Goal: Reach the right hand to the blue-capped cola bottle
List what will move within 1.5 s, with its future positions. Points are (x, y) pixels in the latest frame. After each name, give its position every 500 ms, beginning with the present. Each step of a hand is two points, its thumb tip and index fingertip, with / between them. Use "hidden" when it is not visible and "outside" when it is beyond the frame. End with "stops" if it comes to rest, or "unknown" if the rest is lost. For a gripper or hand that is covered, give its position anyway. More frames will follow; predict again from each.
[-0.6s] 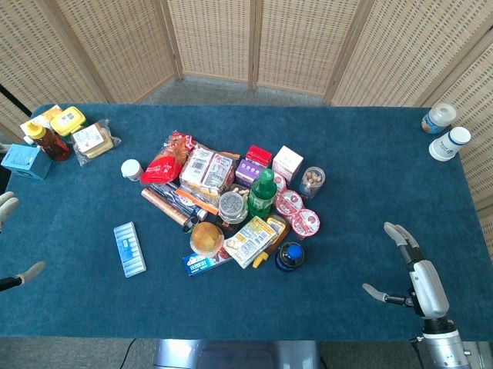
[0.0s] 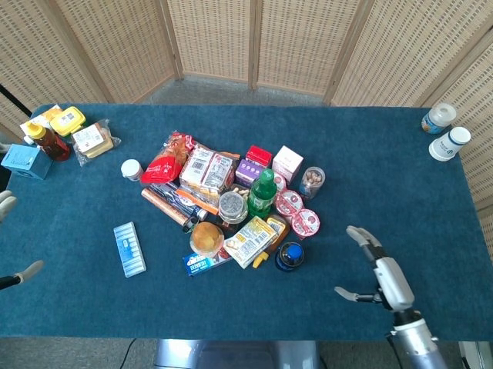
right hand: (335, 288)/(347, 229) (303, 280)/(312, 222) (287, 278)/(296, 222) (283, 272)/(288, 244)

